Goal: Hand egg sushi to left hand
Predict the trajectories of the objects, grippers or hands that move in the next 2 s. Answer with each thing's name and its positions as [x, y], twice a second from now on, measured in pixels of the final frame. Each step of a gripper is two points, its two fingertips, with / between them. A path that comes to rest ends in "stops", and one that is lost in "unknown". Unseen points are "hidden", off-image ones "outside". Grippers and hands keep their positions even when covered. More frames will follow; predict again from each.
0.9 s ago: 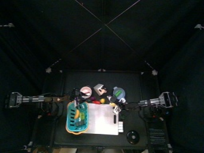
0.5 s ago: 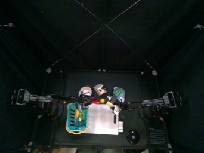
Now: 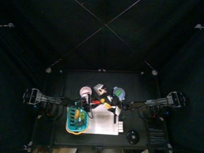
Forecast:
left gripper: [99, 100]/[99, 105] [104, 103]/[104, 108] [106, 104]/[105, 109] [107, 105]/[106, 109] [107, 106]/[106, 109]

